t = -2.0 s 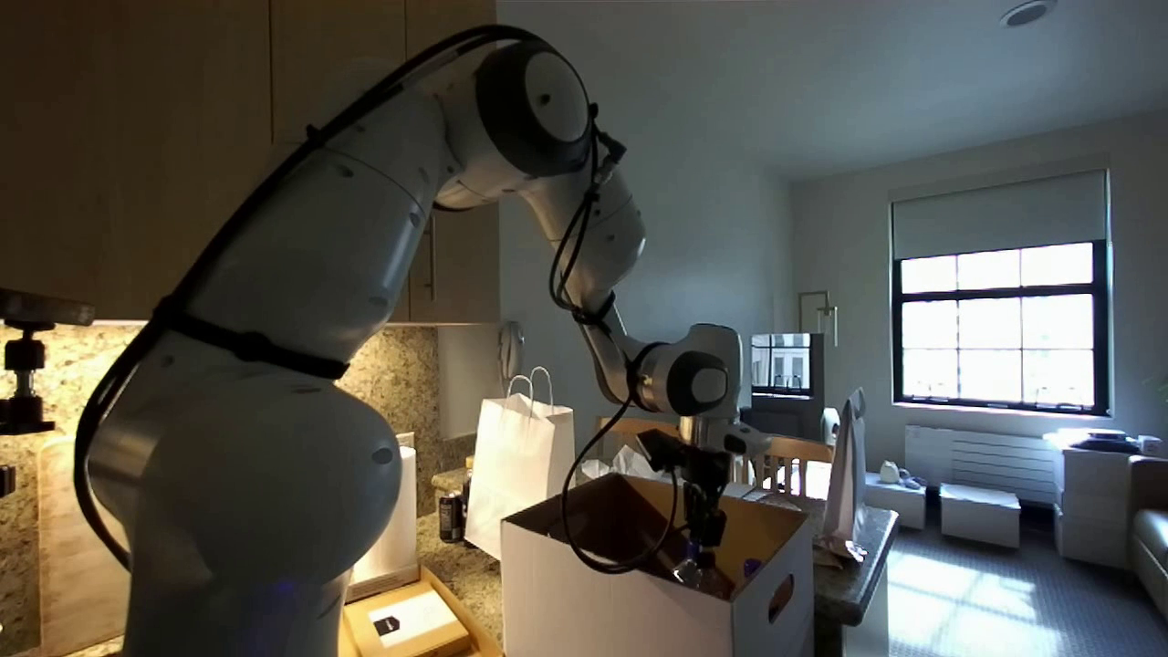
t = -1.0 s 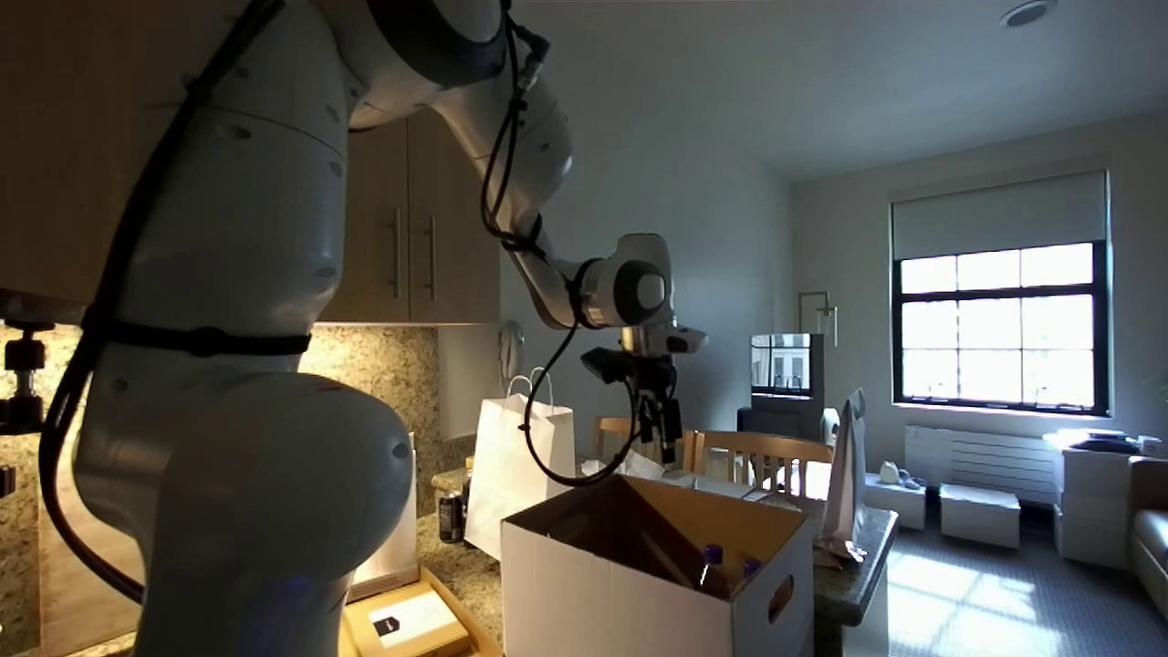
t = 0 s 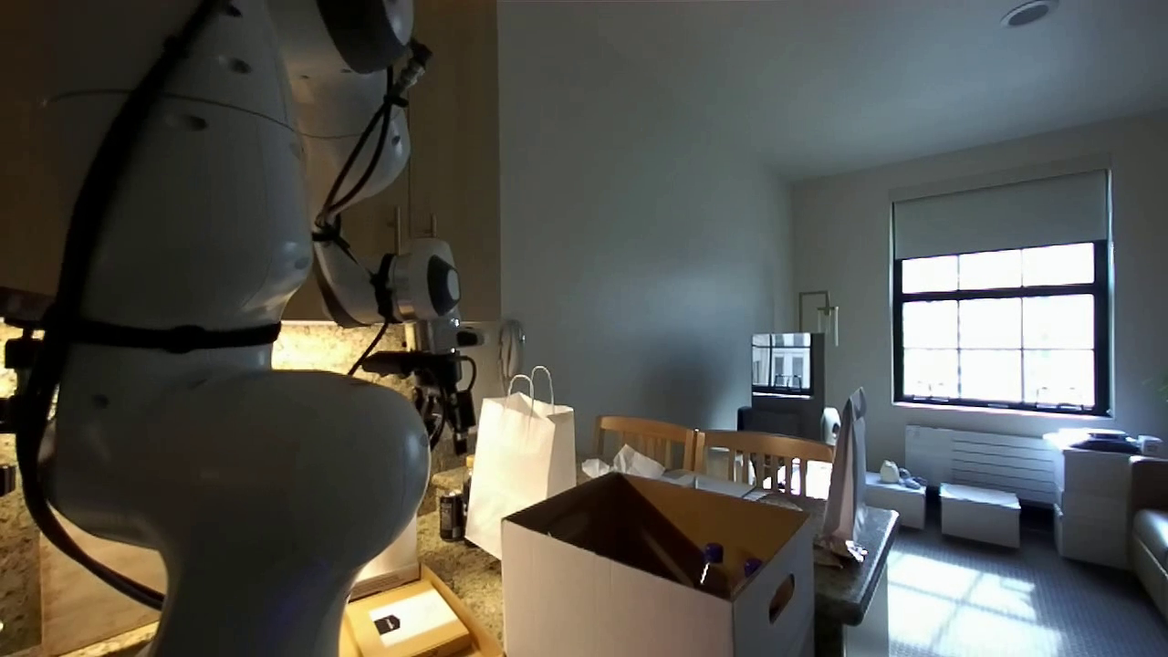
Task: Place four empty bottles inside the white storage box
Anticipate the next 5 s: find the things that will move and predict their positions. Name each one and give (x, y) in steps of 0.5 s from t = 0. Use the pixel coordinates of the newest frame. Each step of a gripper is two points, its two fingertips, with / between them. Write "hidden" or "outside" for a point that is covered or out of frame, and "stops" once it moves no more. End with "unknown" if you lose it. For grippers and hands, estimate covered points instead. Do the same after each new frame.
gripper: (459, 455)/(432, 448) (408, 515)/(374, 511) (372, 566)/(335, 566) (357, 567)/(319, 567) (352, 564)/(311, 560) (348, 576)/(297, 576) (350, 577)/(298, 572) (343, 586)/(290, 579) (343, 585)/(290, 579) (341, 587)/(293, 580) (330, 589)/(305, 585)

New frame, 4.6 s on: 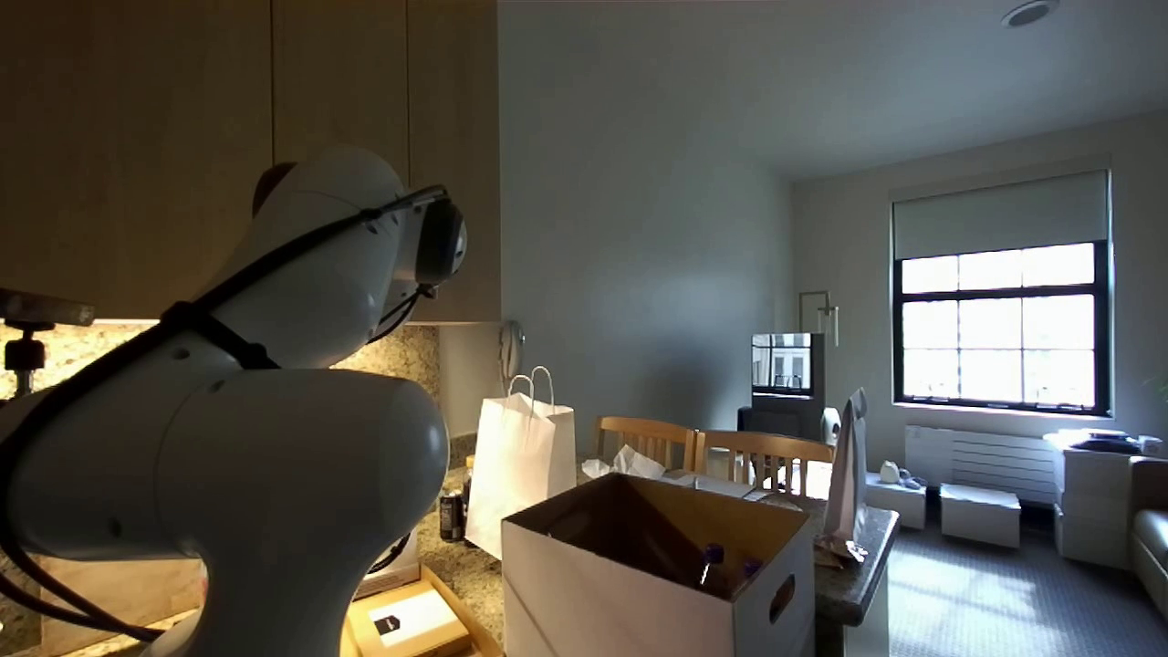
clear plastic bottle with blue and pink label: hidden hidden hidden hidden (395, 546) (458, 454) (530, 408) (574, 422) (593, 463) (598, 492) (600, 499)
gripper: (338, 588)/(295, 582) (331, 587)/(307, 584) (334, 584)/(313, 581) (347, 568)/(327, 566) (394, 501)/(377, 502) (449, 406)/(433, 407) (518, 357)/(505, 357) (568, 381)/(556, 377) (582, 427)/(572, 422) (588, 456)/(577, 450) (590, 462)/(579, 456)

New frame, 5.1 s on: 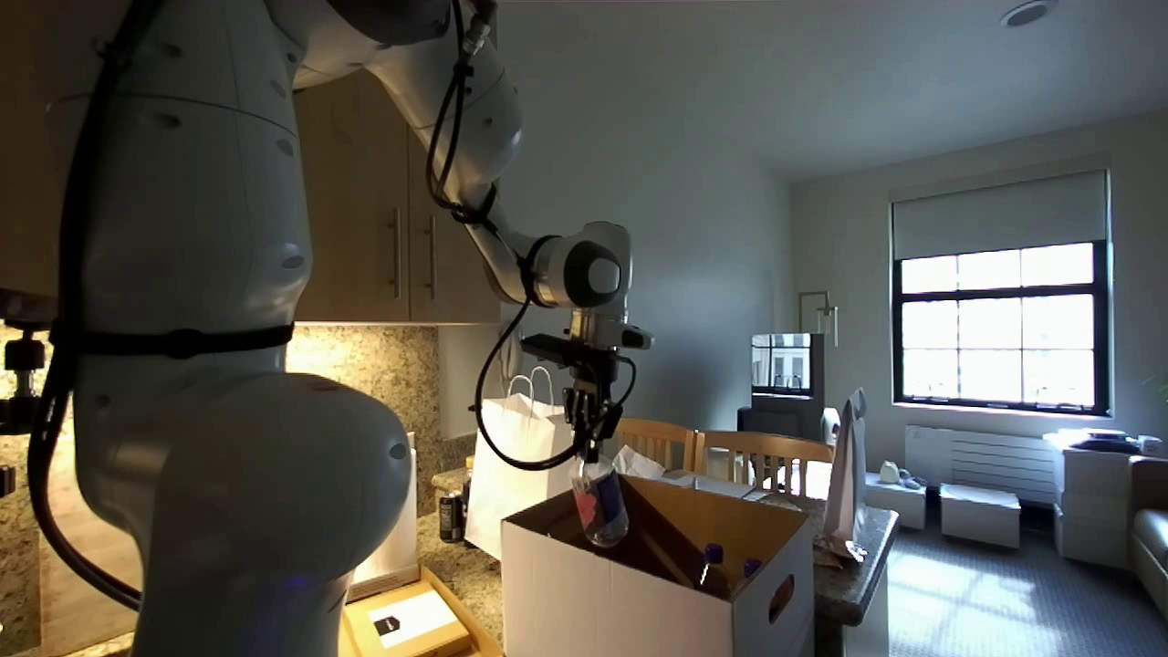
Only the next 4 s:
clear plastic bottle with blue and pink label: (600, 500) (600, 503) (619, 524) (670, 555) (680, 583) (685, 588) (690, 591) hidden hidden
gripper: (590, 462)/(579, 455) (591, 464)/(579, 457) (611, 489)/(600, 482) (664, 520)/(654, 511) (684, 546)/(673, 538) (691, 544)/(679, 535) (694, 546)/(670, 528) (690, 491)/(666, 472) (657, 423)/(630, 409)

